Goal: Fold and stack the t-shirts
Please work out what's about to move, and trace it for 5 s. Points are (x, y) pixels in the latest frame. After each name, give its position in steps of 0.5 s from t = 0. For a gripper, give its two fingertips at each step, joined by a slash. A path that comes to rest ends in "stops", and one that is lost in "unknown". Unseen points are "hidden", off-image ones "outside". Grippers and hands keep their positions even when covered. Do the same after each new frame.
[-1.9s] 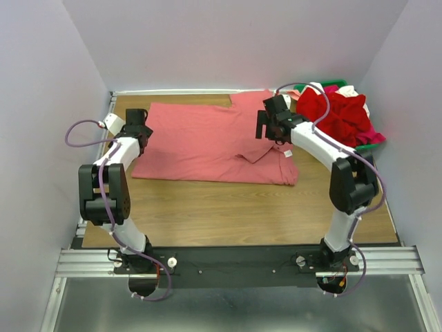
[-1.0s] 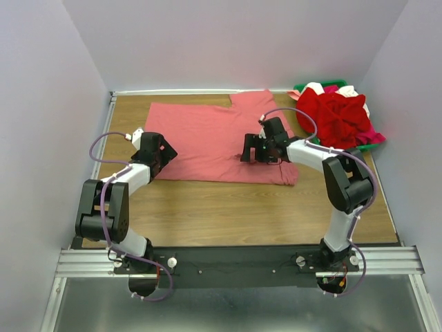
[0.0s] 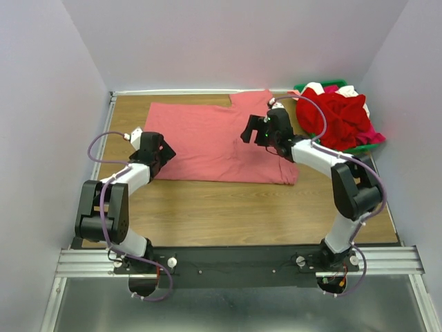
salmon pink t-shirt: (218, 142) (220, 143) (221, 154) (220, 167) (220, 172) stops
robot's left gripper: (153, 165)/(170, 152) (160, 154)/(176, 142) (160, 168)/(174, 154) (158, 186)/(171, 170) (159, 195)/(172, 179) (149, 169)/(163, 152) (129, 133)/(146, 120) (130, 137)/(146, 128) (136, 139)/(146, 134) (145, 135)/(145, 135) (145, 135)/(145, 135)
robot's right gripper: (241, 136)/(260, 139) (244, 154)/(263, 156) (246, 174)/(266, 175) (256, 185)/(275, 188) (261, 190)/(280, 194) (256, 171)/(276, 174) (250, 152)/(271, 154) (254, 158)/(275, 159) (256, 158)/(277, 159) (257, 158)/(279, 159) (253, 131)/(274, 133)

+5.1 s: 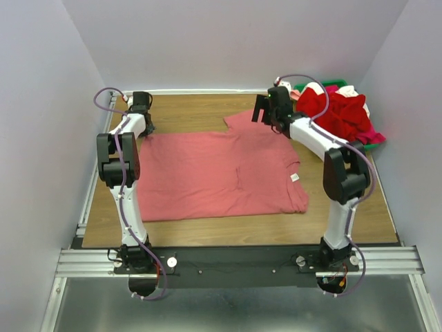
salmon pink t-shirt: (220, 172) (220, 172) (220, 172) (220, 172) (220, 172) (220, 173) (219, 177) (219, 181) (218, 185) stops
robot's left gripper: (145, 135)/(145, 135) (145, 135)/(145, 135) (145, 135)/(145, 135) (145, 135)/(145, 135) (145, 139)/(145, 139) (144, 139)/(144, 139) (143, 144)/(143, 144) (138, 146)/(138, 146) (136, 150)/(136, 150) (135, 156)/(135, 156) (135, 169)/(136, 168)
robot's right gripper: (254, 116)/(275, 120) (253, 100)/(271, 103) (248, 104)/(265, 106) (253, 108)/(254, 109) (256, 107)/(256, 107) (260, 121)/(260, 121) (269, 134)/(269, 134) (276, 142)/(276, 142) (282, 155)/(282, 155) (281, 166)/(281, 166) (283, 181)/(283, 181)

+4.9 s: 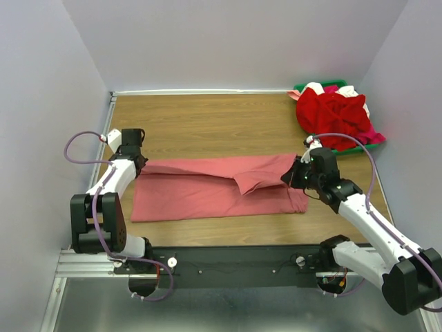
salmon pink t-shirt: (218, 187) (218, 187) (218, 187) (218, 187) (218, 187) (218, 187) (218, 188) (218, 188) (218, 187) (223, 186) (233, 189)
robot's left gripper: (135, 165)/(135, 165) (124, 175)/(140, 158) (149, 166)/(167, 152) (154, 174)/(172, 162) (155, 178)/(173, 166) (154, 178)/(172, 166) (154, 178)/(172, 165) (156, 175)/(174, 164) (173, 180)/(191, 171) (198, 188)/(217, 183) (243, 218)/(264, 218)
robot's right gripper: (283, 177)/(283, 177) (273, 191)/(291, 194) (251, 196)/(267, 194) (237, 204)/(250, 199) (244, 201)/(247, 200) (244, 200)/(244, 200) (235, 203)/(239, 202) (236, 199)/(257, 197) (261, 191)/(282, 196) (252, 149)/(271, 155) (230, 125)/(245, 130)

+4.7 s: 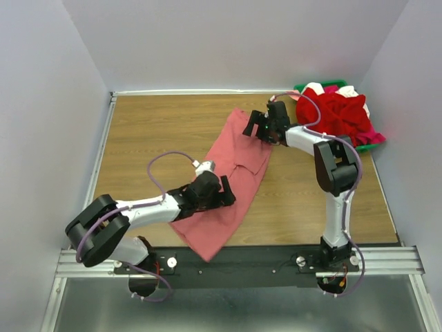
salmon pink t-shirt: (226, 185) (238, 191) (245, 195) (244, 191) (242, 181) (236, 167) stops
robot's left gripper: (215, 201)/(235, 198) (246, 218)/(267, 219) (222, 212)/(244, 210) (197, 219)/(218, 214) (199, 218)/(221, 215) (203, 219)/(224, 217) (208, 226)/(225, 224) (215, 228)/(220, 227) (217, 228)/(217, 228) (215, 228)/(215, 228) (213, 230)/(213, 230)
robot's right gripper: (243, 135)/(260, 140) (228, 124)/(243, 129) (234, 133)/(254, 134) (222, 183)/(243, 180) (219, 167)/(240, 169) (213, 145)/(233, 151) (232, 156)/(253, 163) (255, 181)/(276, 188) (261, 200)/(281, 206) (262, 218)/(281, 223) (271, 223)/(274, 223)

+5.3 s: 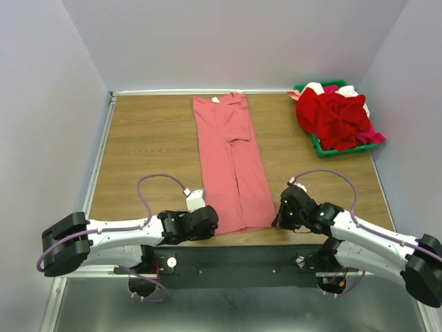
salmon pink t-shirt: (233, 167) (233, 173) (233, 171) (232, 157) (230, 149) (230, 146) stops
robot's left gripper: (213, 231)/(213, 231) (215, 239)/(215, 239) (223, 227)/(223, 227) (217, 193)/(217, 193) (211, 166)/(211, 166) (204, 151)/(204, 151) (201, 148)/(201, 148) (196, 149)/(209, 146) (190, 158)/(210, 152) (192, 187)/(212, 181) (198, 187)/(209, 183)
robot's right gripper: (273, 224)/(273, 224) (270, 234)/(270, 234) (268, 216)/(268, 216) (263, 186)/(263, 186) (253, 159)/(253, 159) (256, 150)/(256, 150) (253, 146)/(253, 146) (250, 145)/(258, 147) (252, 148)/(273, 154) (257, 172)/(277, 177) (260, 178)/(275, 181)

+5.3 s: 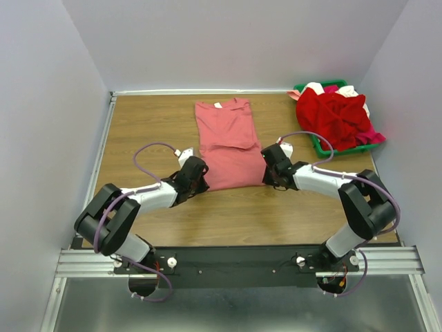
salmon pink t-shirt: (230, 145) (239, 158) (239, 174) (240, 180) (243, 180) (244, 178) (243, 176) (243, 175) (242, 173) (242, 169) (241, 167)
robot's left gripper: (206, 184)/(206, 184) (217, 196)/(217, 196) (225, 225)/(225, 225) (230, 225)/(230, 225) (235, 213)/(235, 213) (232, 208)/(232, 208) (227, 194)/(227, 194) (220, 180)/(220, 180) (212, 170)/(212, 170) (208, 157)/(208, 157) (206, 150)/(206, 150)
robot's right gripper: (265, 179)/(268, 180) (273, 193)/(273, 193) (276, 214)/(276, 214) (278, 204)/(278, 204) (284, 181)/(284, 181) (286, 175)/(286, 175) (284, 170)/(284, 170) (277, 155)/(277, 155) (270, 146)/(270, 146) (267, 138)/(267, 138) (264, 134)/(264, 134)

